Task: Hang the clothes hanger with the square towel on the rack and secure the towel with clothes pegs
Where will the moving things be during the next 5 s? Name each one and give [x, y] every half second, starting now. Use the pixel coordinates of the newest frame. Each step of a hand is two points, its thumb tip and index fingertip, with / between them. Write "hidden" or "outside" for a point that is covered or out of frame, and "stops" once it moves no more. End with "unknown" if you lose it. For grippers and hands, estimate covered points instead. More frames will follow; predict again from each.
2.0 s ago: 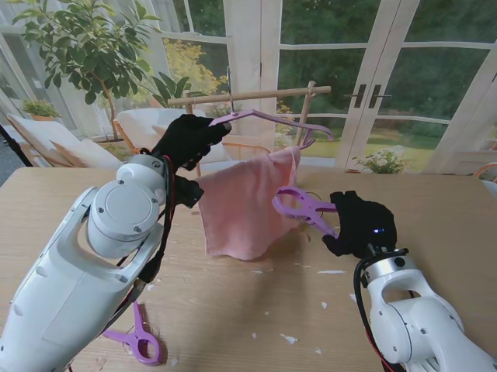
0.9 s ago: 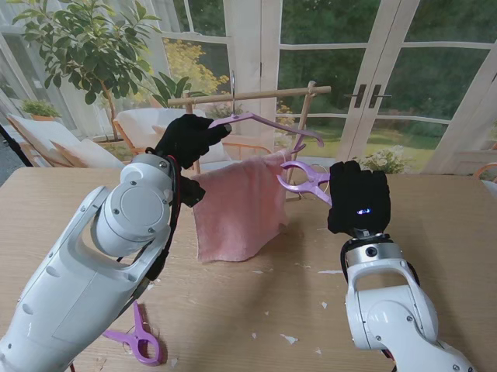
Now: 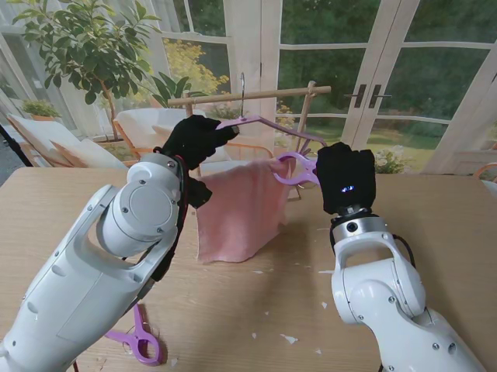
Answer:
purple clothes hanger: [249, 141] [253, 143] [259, 144] [254, 144] [251, 144] [252, 143] [252, 146] [254, 147] [256, 149] stops
pink square towel: [241, 208] [244, 208] [247, 212] [245, 214] [246, 214] [248, 212] [253, 214] [254, 214] [256, 218] [258, 221] [259, 225]
purple clothes peg: [305, 170] [303, 164] [304, 164] [302, 168] [302, 169] [307, 171] [310, 181] [312, 183] [314, 186] [315, 190] [318, 191]
left robot hand: [236, 129]/[221, 123] [241, 132]/[226, 124] [248, 133]/[232, 126] [242, 133]/[227, 125] [240, 132]/[225, 124] [241, 131]/[226, 123] [242, 135]/[229, 126] [245, 135]/[232, 126] [247, 135]/[234, 126] [247, 133]/[235, 124] [248, 131]/[240, 123]
right robot hand: [325, 187]/[322, 151] [318, 178]/[315, 146] [318, 179]/[316, 147] [306, 185]/[316, 140] [296, 179]/[314, 126] [277, 161]/[296, 114] [275, 153]/[287, 122] [271, 147]/[280, 125] [263, 142]/[275, 126] [259, 133]/[274, 122] [259, 132]/[275, 124]

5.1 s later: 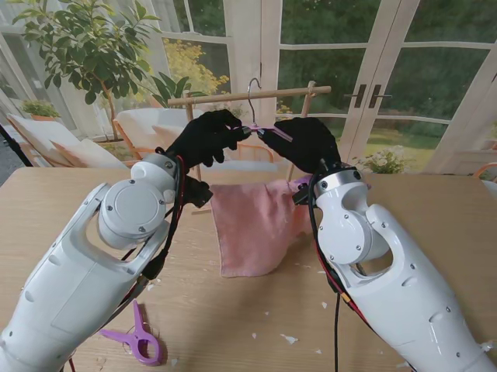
purple clothes hanger: [258, 152] [274, 147] [290, 141] [304, 137] [307, 133] [304, 132] stops
pink square towel: [259, 226] [268, 217] [286, 209] [303, 205] [303, 202] [301, 202] [298, 202] stops
purple clothes peg: [318, 191] [326, 189] [345, 186] [363, 184] [363, 181] [361, 181] stops
purple clothes peg: [137, 337] [137, 337] [137, 337] [137, 337] [137, 337] [137, 337] [137, 337] [137, 336] [138, 329] [141, 316] [141, 312]
left robot hand: [248, 131]/[241, 122] [229, 134]/[223, 119] [192, 168]/[190, 147] [167, 228]/[166, 204] [137, 307]/[145, 275] [118, 338]/[132, 298] [115, 346]/[139, 302] [111, 349]/[141, 307] [117, 339]/[136, 301] [121, 333]/[130, 288] [116, 336]/[125, 286]
right robot hand: [259, 133]/[275, 125] [273, 127]/[289, 122] [295, 120]/[312, 117] [315, 116]/[332, 114] [318, 112]/[335, 111] [315, 111]/[332, 109] [313, 110]/[330, 109] stops

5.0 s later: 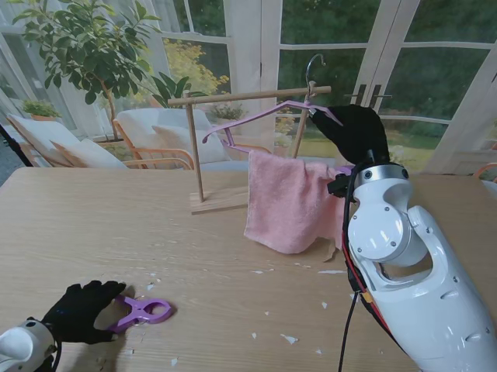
purple clothes peg: [141, 312] [141, 312] [139, 310] [138, 307] [137, 305] [136, 304] [135, 302] [141, 295] [144, 290] stops
left robot hand: [116, 336]/[125, 286] [123, 335]/[128, 291] [120, 329]/[127, 288] [122, 328]/[127, 286] [123, 328]/[126, 285] [121, 327]/[123, 285] [120, 326]/[120, 285] [128, 319]/[126, 279] [135, 316]/[126, 272] [128, 320]/[120, 276] [125, 316]/[119, 274]

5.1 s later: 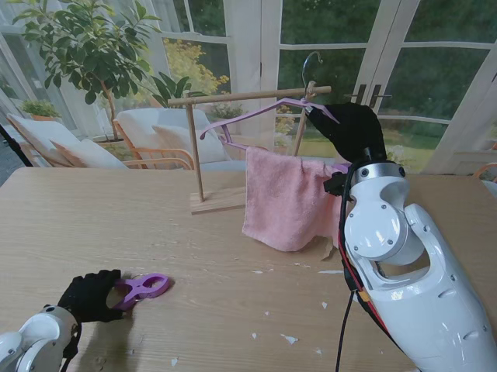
purple clothes hanger: [296, 129] [296, 129] [294, 129] [287, 134] [277, 140] [273, 141] [271, 141] [269, 141] [266, 140] [263, 141] [260, 141]
pink square towel: [292, 199] [291, 198] [291, 199] [287, 202] [278, 208] [275, 210] [274, 210] [274, 210] stops
purple clothes peg: [353, 178] [353, 178] [351, 179] [343, 182] [330, 186] [325, 187] [323, 188] [321, 187] [319, 187] stops
purple clothes peg: [140, 289] [139, 288] [138, 281] [150, 248] [176, 208] [194, 188] [201, 175] [203, 169] [207, 166] [209, 164] [211, 161]
left robot hand: [125, 315]/[120, 274] [124, 312]/[119, 273] [122, 306]/[118, 265] [133, 272]/[130, 231] [158, 230]/[157, 186] [176, 209]/[175, 163] [183, 195]/[184, 149] [186, 187]/[191, 143] [190, 183]/[200, 141] [192, 180]/[203, 140] [193, 178]/[205, 139]
right robot hand: [308, 109]/[325, 107] [307, 109]/[324, 107] [305, 109]/[322, 108] [295, 113]/[312, 111] [279, 118]/[297, 115] [272, 118]/[290, 115] [269, 119]/[287, 115] [267, 119]/[285, 115] [264, 119]/[282, 115] [261, 121]/[279, 116] [258, 122]/[276, 118]

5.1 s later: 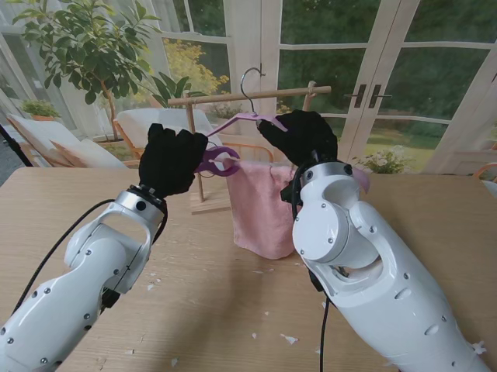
purple clothes hanger: [259, 141] [258, 141] [256, 141] [266, 141] [282, 140] [285, 142] [282, 141] [279, 138] [278, 139] [281, 144] [280, 147]
pink square towel: [270, 208] [271, 207] [272, 206] [282, 204] [296, 204] stops
purple clothes peg: [315, 186] [313, 186] [312, 186] [320, 187] [333, 187] [333, 189] [327, 187] [323, 185] [321, 187] [322, 190] [321, 193]
purple clothes peg: [211, 160] [212, 163] [212, 167] [220, 169] [236, 168] [242, 172] [240, 170] [235, 166] [234, 167] [238, 172] [239, 175]
left robot hand: [193, 177]/[206, 139] [200, 183]/[209, 137] [207, 188]/[211, 135] [202, 193]/[197, 134] [196, 200]/[184, 157] [193, 197]/[179, 158] [193, 199]/[180, 159] [195, 205]/[184, 165] [194, 210]/[183, 171] stops
right robot hand: [258, 122]/[276, 118] [256, 122]/[274, 118] [254, 122]/[273, 118] [264, 122]/[281, 117] [283, 121]/[300, 118] [286, 125]/[302, 122] [281, 121]/[296, 118] [277, 119]/[291, 117] [276, 120]/[290, 119] [278, 126]/[290, 125] [280, 129]/[290, 126]

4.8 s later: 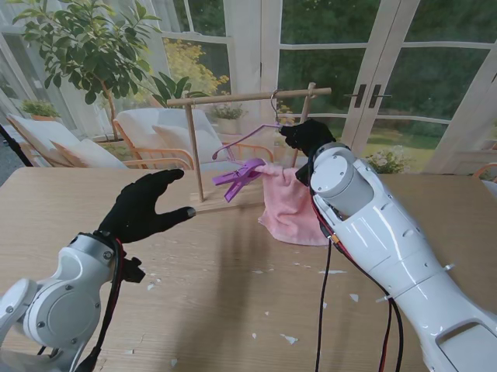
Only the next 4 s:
left robot hand: [194, 212]/[183, 173] [194, 212]/[183, 173] [194, 212]/[183, 173] [195, 212]/[184, 173] [199, 212]/[188, 177] [203, 215]/[191, 187] [208, 221]/[199, 198] [217, 227]/[210, 204] [220, 229]/[213, 207]
right robot hand: [279, 129]/[290, 128] [283, 128]/[290, 124] [283, 126]/[292, 119] [290, 123]/[296, 115] [292, 137]/[299, 124] [266, 191]/[266, 166] [248, 228]/[244, 195] [246, 230]/[242, 195] [244, 231]/[238, 197]

